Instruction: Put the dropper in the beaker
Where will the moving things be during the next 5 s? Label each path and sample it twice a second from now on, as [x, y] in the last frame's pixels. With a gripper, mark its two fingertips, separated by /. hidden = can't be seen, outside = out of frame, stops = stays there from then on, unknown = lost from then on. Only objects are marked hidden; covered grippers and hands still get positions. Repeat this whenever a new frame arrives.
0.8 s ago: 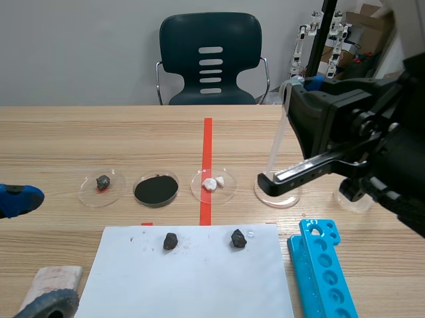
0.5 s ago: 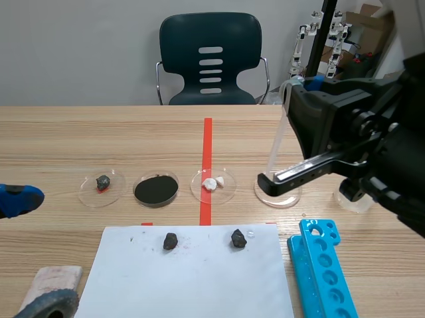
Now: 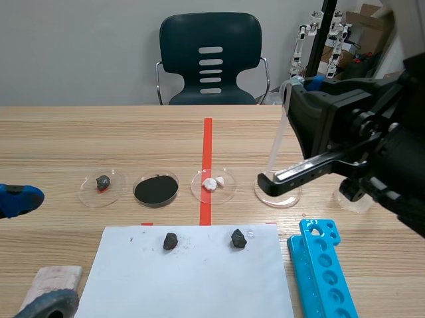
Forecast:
clear plastic dropper: [280, 131] [337, 112] [387, 99] [416, 114] [419, 122] [411, 116] [398, 118] [387, 135] [386, 151] [386, 156] [381, 158]
robot's right gripper: [289, 89]/[292, 89] [340, 75]/[343, 74] [411, 48]/[413, 47] outside outside outside [415, 86]/[417, 86] [402, 105]/[404, 105] [404, 125]/[405, 125] [402, 127]/[404, 127] [394, 127]/[410, 127]

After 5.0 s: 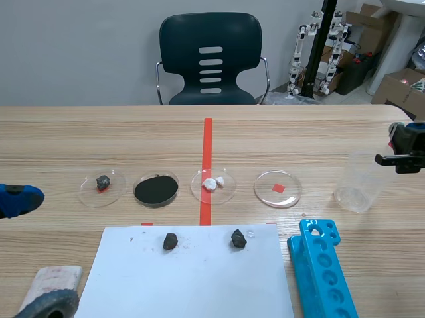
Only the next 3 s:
clear plastic dropper: [381, 158] [375, 169] stops
robot's right gripper: [394, 127]/[410, 127] [374, 128]/outside stops

